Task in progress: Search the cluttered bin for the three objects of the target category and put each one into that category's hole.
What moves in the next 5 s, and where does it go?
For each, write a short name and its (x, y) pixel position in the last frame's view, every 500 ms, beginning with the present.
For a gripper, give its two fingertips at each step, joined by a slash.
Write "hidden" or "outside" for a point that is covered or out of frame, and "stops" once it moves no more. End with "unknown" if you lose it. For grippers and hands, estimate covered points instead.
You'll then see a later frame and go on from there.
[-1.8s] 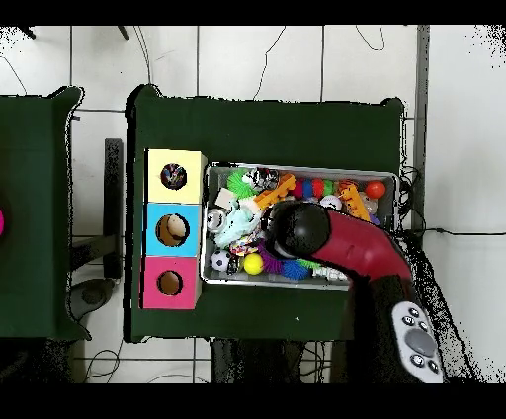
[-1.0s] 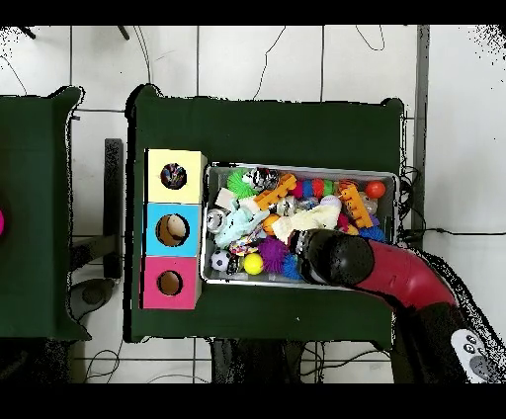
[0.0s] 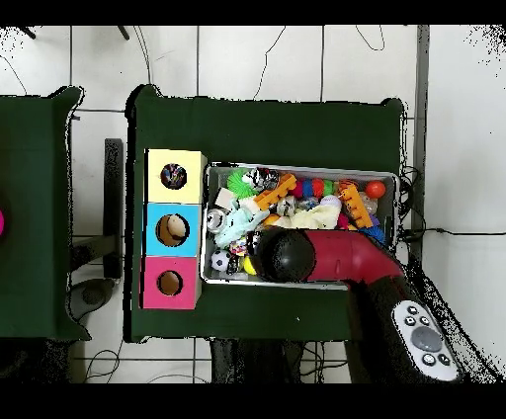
gripper: (263, 238)/(279, 237) (243, 228)/(260, 226) (245, 217)/(262, 213) (247, 205)/(264, 201) (250, 195)/(267, 192) (256, 199)/(272, 196) (260, 205)/(276, 203) (260, 218)/(276, 216) (259, 230)/(274, 228) (253, 237)/(268, 236) (243, 237)/(258, 236)

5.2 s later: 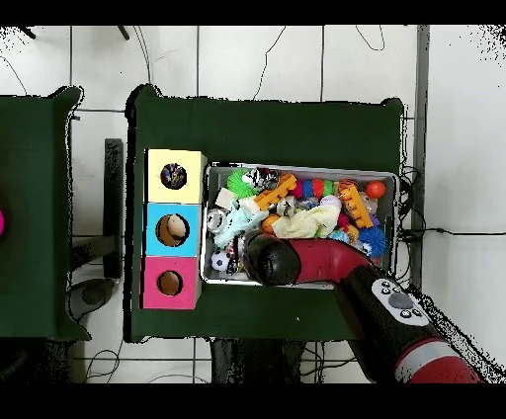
multicolored patterned cloth: (246, 247) (246, 247) (246, 247) (246, 247) (245, 245) (248, 240) (250, 228) (247, 220) (243, 214) (221, 201) (172, 201)
gripper: (241, 237)/(255, 235) (238, 237)/(252, 236) (242, 234)/(247, 233) (244, 233)/(244, 233) (244, 231)/(244, 231) (258, 228)/(258, 228) (259, 218)/(259, 218) (260, 207)/(260, 207) (256, 197)/(256, 197) (228, 188)/(228, 188) (173, 194)/(173, 194)

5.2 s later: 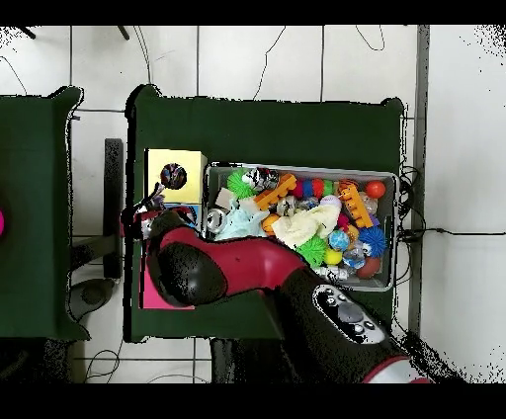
multicolored patterned cloth: (152, 201) (145, 205) (166, 194) (173, 182) (173, 174) (165, 172) (164, 170) (169, 165) (173, 163) (176, 169) (177, 171)
gripper: (154, 200)/(154, 200) (146, 204)/(146, 204) (167, 194)/(167, 194) (175, 180)/(175, 180) (175, 172)/(175, 172) (164, 170)/(164, 170) (163, 169)/(163, 169) (173, 163)/(173, 163) (182, 158)/(182, 158) (190, 175)/(190, 175) (191, 172)/(191, 172)

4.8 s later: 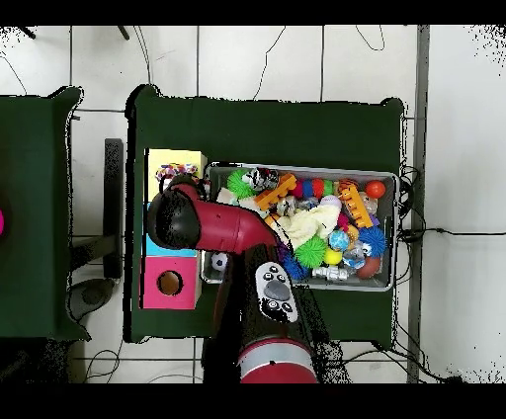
multicolored patterned cloth: (176, 172) (177, 170) (177, 168) (176, 169) (173, 172) (170, 173) (167, 174) (167, 174) (166, 174) (162, 176) (159, 181)
gripper: (191, 173)/(191, 173) (191, 169)/(191, 169) (194, 163)/(194, 163) (194, 163)/(194, 163) (192, 166)/(192, 166) (188, 169)/(188, 169) (186, 170)/(186, 170) (186, 171)/(186, 171) (185, 171)/(185, 171) (176, 176)/(176, 176) (174, 181)/(174, 181)

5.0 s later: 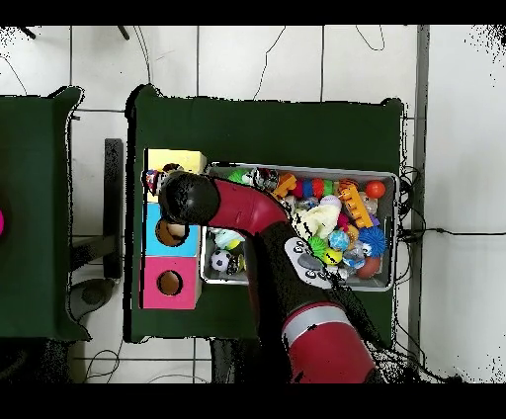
multicolored patterned cloth: (159, 181) (160, 183) (161, 181) (165, 178) (169, 176) (171, 176) stops
gripper: (174, 181)/(174, 181) (173, 183)/(173, 183) (175, 183)/(175, 183) (179, 182)/(179, 182) (181, 178)/(181, 178) (181, 174)/(181, 174) stops

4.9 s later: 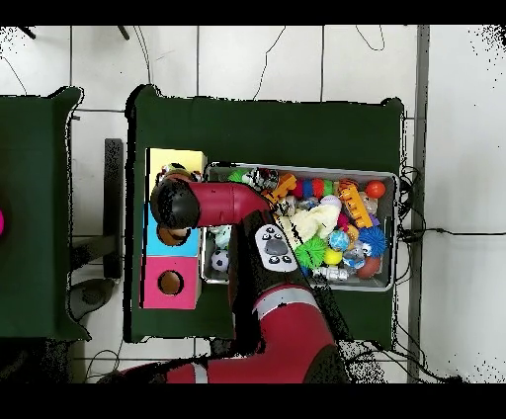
gripper: (180, 173)/(183, 172) (180, 174)/(183, 174) (174, 180)/(185, 179) (175, 178)/(186, 177) (176, 177)/(187, 176) (177, 177)/(187, 175) (188, 178)/(188, 178) (188, 178)/(188, 178) (187, 179)/(187, 179) (188, 182)/(188, 182) (201, 187)/(201, 187)

